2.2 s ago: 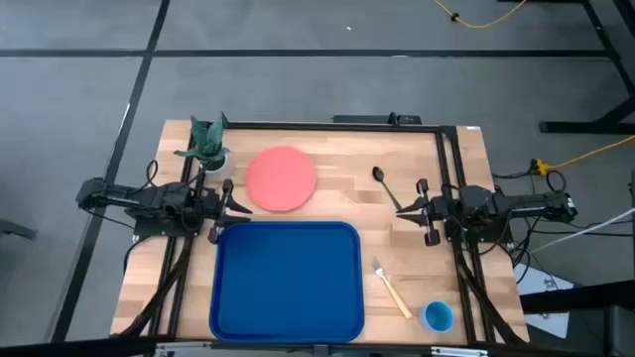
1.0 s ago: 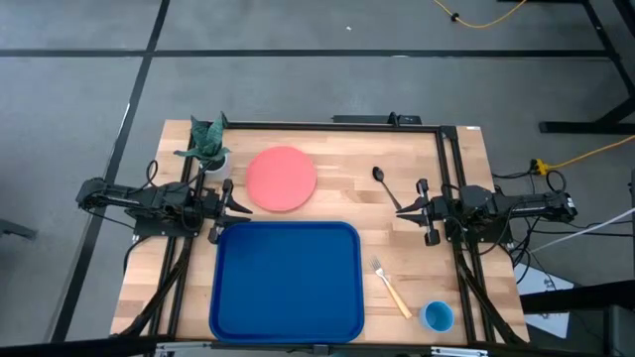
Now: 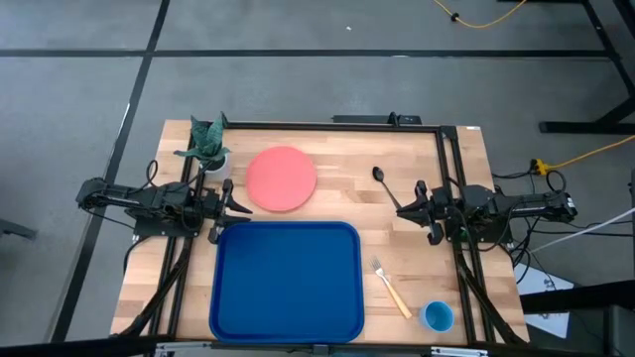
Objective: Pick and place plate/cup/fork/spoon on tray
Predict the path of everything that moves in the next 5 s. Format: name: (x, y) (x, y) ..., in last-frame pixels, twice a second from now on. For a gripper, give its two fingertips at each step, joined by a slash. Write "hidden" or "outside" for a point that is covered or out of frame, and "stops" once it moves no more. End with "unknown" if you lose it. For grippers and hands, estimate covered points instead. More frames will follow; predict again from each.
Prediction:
robot's left gripper: (252, 214)/(251, 219) (252, 214)/(251, 219) (252, 214)/(251, 219) (252, 214)/(251, 219) (239, 181)/(239, 187) (261, 161)/(263, 167) (300, 179)/(300, 185) (298, 203)/(299, 208) (298, 208)/(299, 213) (294, 206)/(295, 211) (293, 205)/(294, 210)
robot's right gripper: (398, 214)/(397, 212) (399, 220)/(398, 218) (398, 213)/(397, 210) (401, 203)/(401, 200) (409, 172)/(411, 169) (418, 162)/(420, 159) (414, 165)/(415, 162) (407, 170)/(409, 167) stops

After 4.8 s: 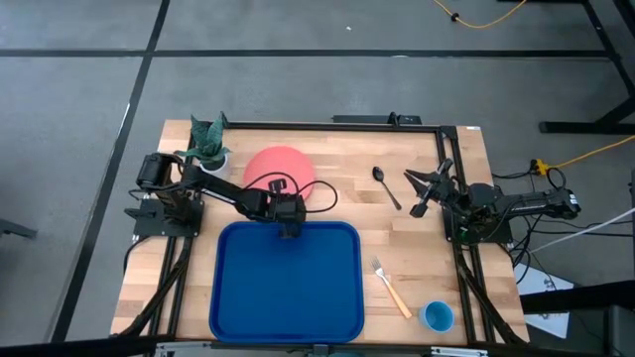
pink plate: (279, 178) (278, 177) (282, 173) (298, 187) (295, 222) (281, 252) (268, 263) (270, 274) stops
robot's left gripper: (293, 204)/(294, 209) (292, 205)/(292, 210) (291, 197)/(291, 198) (306, 206)/(306, 206) (290, 252)/(290, 252) (270, 282)/(270, 282) (264, 298)/(264, 299) (273, 311)/(273, 313) (276, 304)/(276, 309) (282, 300)/(282, 307) (317, 253)/(318, 258)
robot's right gripper: (405, 173)/(406, 170) (404, 173)/(406, 170) (404, 173)/(406, 171) (404, 174)/(405, 171) (404, 174)/(405, 172) (394, 207)/(394, 205) (395, 217)/(395, 215) stops

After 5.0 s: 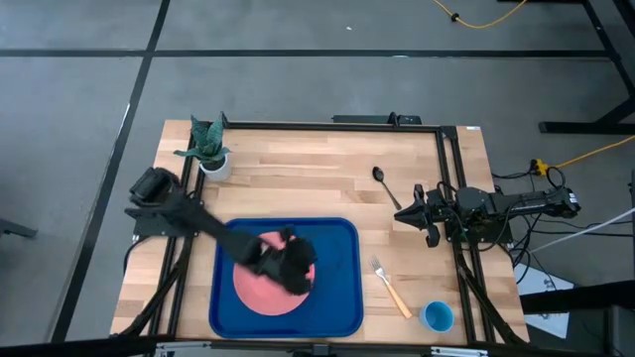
pink plate: (274, 274) (274, 274) (274, 274) (263, 277) stops
robot's left gripper: (317, 253)/(318, 258) (329, 251)/(329, 256) (315, 248)/(315, 253) (309, 265)/(310, 270) (317, 271)/(318, 276) (249, 247)/(252, 251) (233, 240)/(233, 240) (236, 242)/(236, 242) (237, 243)/(237, 243) (230, 236)/(230, 236) (235, 244)/(235, 244)

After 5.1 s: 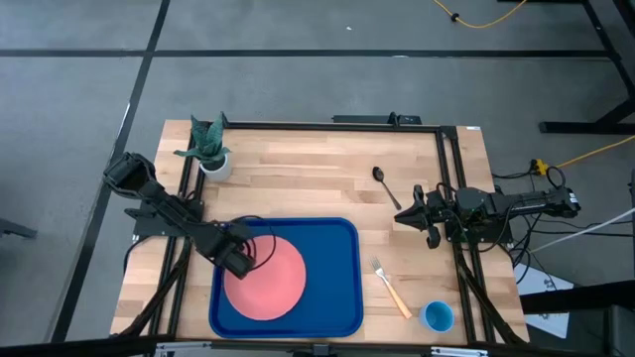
robot's left gripper: (238, 247)/(238, 247) (241, 250)/(241, 250) (261, 227)/(261, 227) (262, 228)/(262, 228) (267, 207)/(267, 207) (270, 188)/(270, 188) (270, 186)/(270, 186) (269, 180)/(269, 180) stops
robot's right gripper: (395, 220)/(394, 218) (395, 220)/(394, 218) (394, 214)/(394, 212) (394, 215)/(394, 213) (394, 216)/(394, 213) (400, 205)/(400, 202) (429, 211)/(427, 208) (432, 249)/(430, 246) (442, 287)/(440, 285) (437, 300)/(434, 298) (424, 300)/(422, 297)

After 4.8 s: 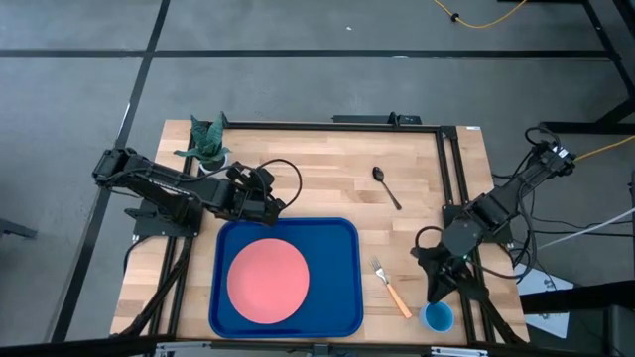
robot's right gripper: (431, 305)/(429, 303) (415, 291)/(413, 287) (407, 283)/(406, 279) (408, 284)/(407, 280) (406, 283)/(404, 280) (397, 285)/(396, 282) (393, 273)/(392, 269) (392, 282)/(390, 278) (384, 275)/(383, 274) (388, 291)/(379, 265) (390, 289)/(387, 280)

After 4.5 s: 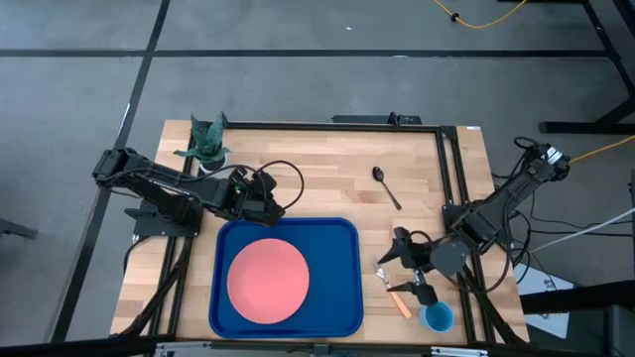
robot's right gripper: (388, 291)/(379, 265) (390, 289)/(387, 280) (384, 276)/(383, 271) (390, 293)/(380, 262) (390, 285)/(388, 279) (392, 284)/(391, 283) (394, 271)/(394, 268) (401, 274)/(401, 268) (401, 291)/(399, 285) (412, 317)/(407, 310) (407, 308)/(403, 302)

